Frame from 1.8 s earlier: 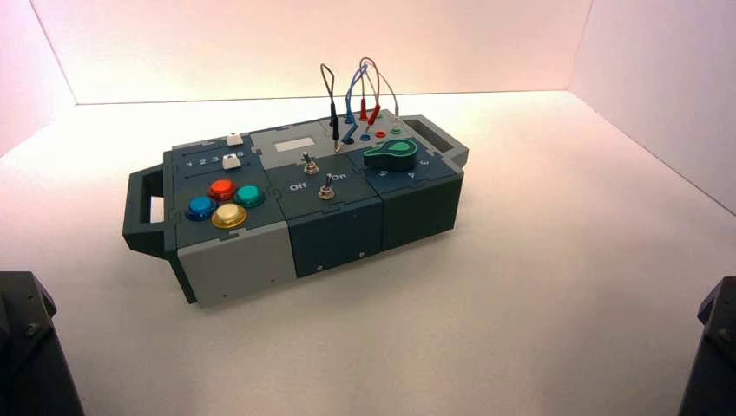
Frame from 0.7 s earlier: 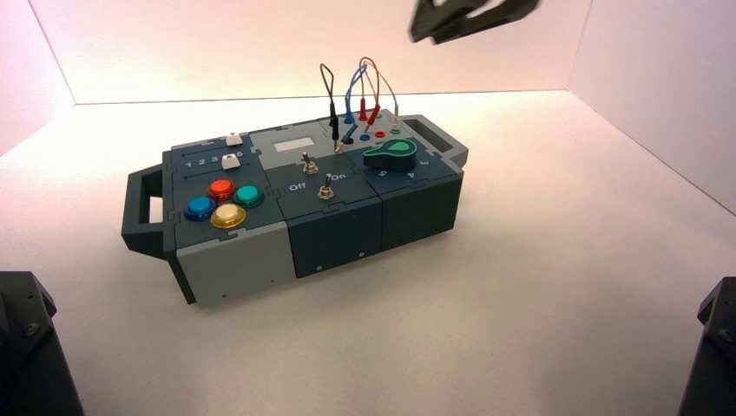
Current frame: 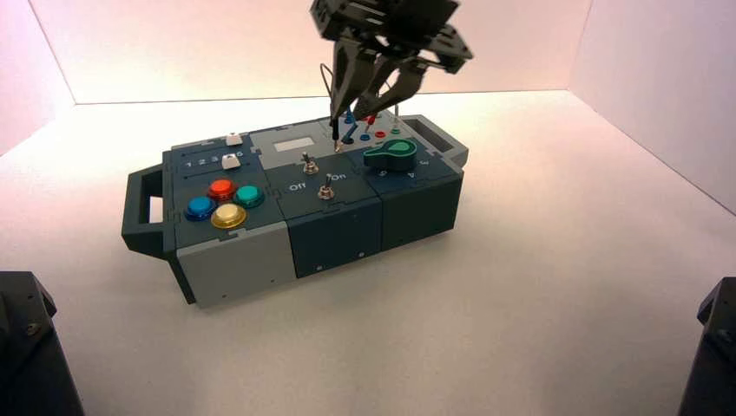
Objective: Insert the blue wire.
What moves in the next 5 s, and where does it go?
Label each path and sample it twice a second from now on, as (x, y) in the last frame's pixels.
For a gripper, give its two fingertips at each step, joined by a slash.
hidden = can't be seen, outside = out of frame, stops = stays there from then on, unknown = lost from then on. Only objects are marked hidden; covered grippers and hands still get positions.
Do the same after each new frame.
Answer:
robot's right gripper: (318, 102)/(372, 111) (320, 93)/(386, 109) (327, 105)/(392, 121) (328, 112)/(390, 126) (329, 120)/(388, 133) (325, 115)/(384, 128) (323, 118)/(381, 131) (337, 125)/(364, 130) (352, 130)/(352, 130) (350, 109)/(350, 109) (348, 87)/(349, 87)

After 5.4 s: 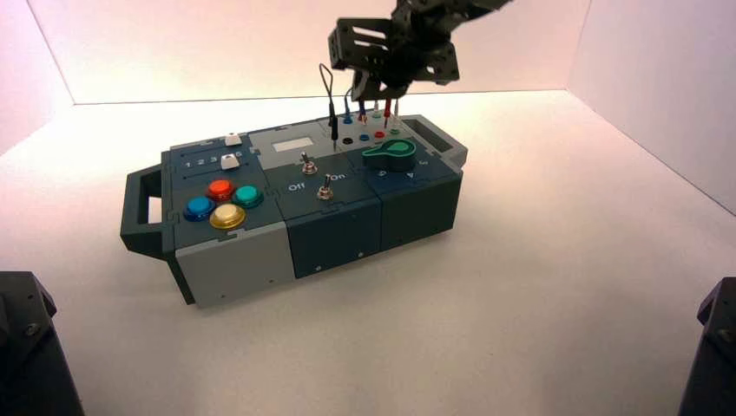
robot's right gripper: (357, 91)/(357, 91) (356, 96)/(357, 96) (352, 100)/(353, 100) (352, 104)/(353, 104) stops

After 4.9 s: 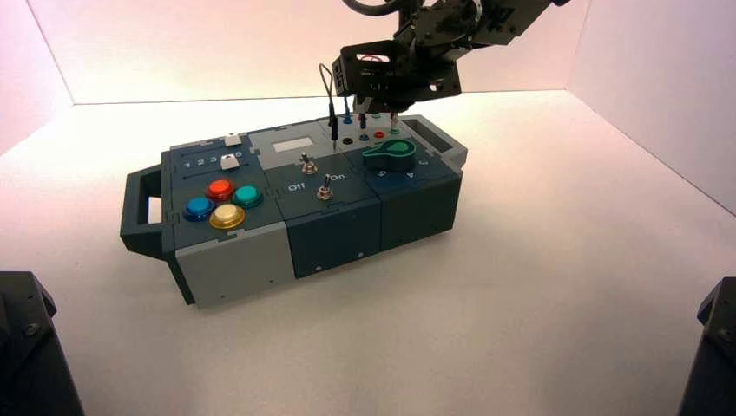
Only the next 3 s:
robot's right gripper: (358, 105)/(358, 105) (357, 113)/(358, 113) (355, 117)/(355, 117) (348, 125)/(348, 125) (347, 129)/(347, 129) (338, 130)/(355, 127) (333, 134)/(372, 127)

